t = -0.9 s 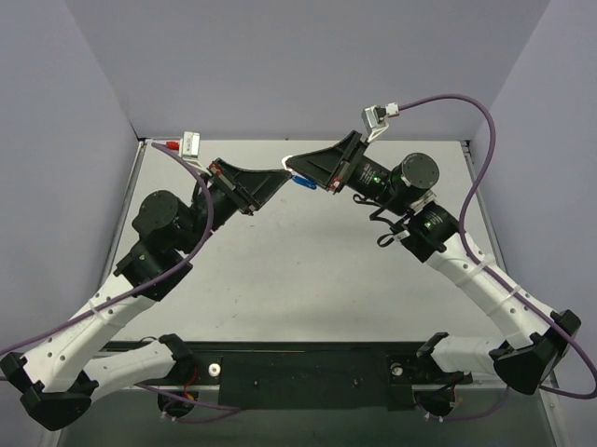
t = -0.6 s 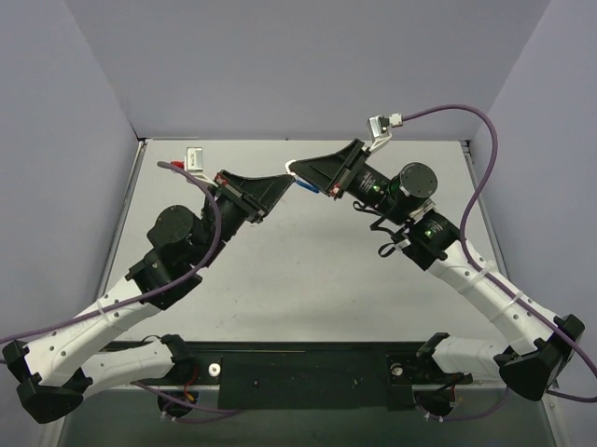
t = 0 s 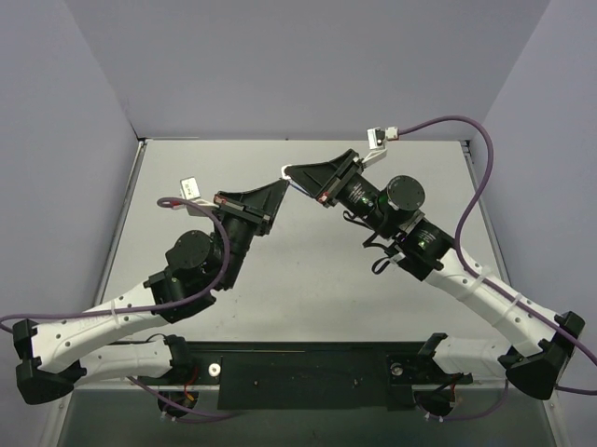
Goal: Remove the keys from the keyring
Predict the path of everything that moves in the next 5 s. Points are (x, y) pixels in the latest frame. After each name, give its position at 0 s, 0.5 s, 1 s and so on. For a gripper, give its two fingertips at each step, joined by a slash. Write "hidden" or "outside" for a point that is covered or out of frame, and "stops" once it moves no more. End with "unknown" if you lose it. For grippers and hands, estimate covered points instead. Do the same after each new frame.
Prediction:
blue key tag with ring: (299, 188) (294, 185) (282, 190) (270, 205) (263, 223) (257, 242) (254, 250) stops
small silver key: (286, 172) (303, 180) (321, 189) (334, 197) hidden hidden hidden hidden hidden (272, 232) (257, 223)
robot's left gripper: (284, 180)/(284, 180) (289, 186)/(289, 186) (276, 182)/(276, 182) (249, 185)/(249, 185) (239, 206)/(239, 206) (222, 222)/(246, 216) (199, 214)/(227, 208) (162, 250)/(192, 244) (158, 264)/(186, 258) stops
robot's right gripper: (287, 168)/(288, 169) (301, 176)/(302, 176) (319, 184)/(321, 184) (348, 204)/(349, 205) (369, 233)/(371, 233) (373, 242)/(375, 242) (352, 242)/(354, 242) (329, 229)/(331, 229) (317, 227)/(323, 227) (312, 224)/(346, 222) (375, 219)/(413, 223)

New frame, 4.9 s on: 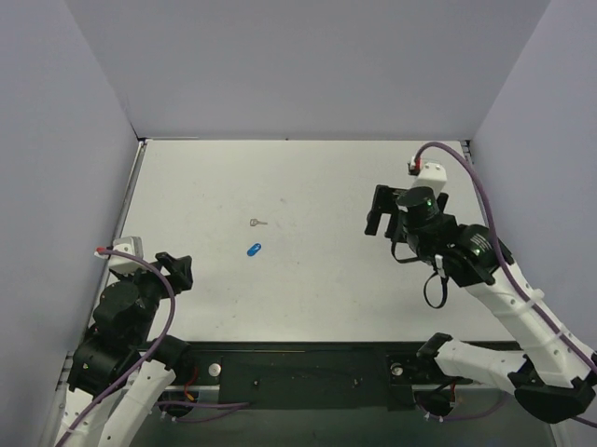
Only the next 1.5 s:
robot's right gripper: (371, 217)/(409, 221) (405, 251)/(441, 260) (422, 272)/(453, 283) (420, 271)/(452, 284)

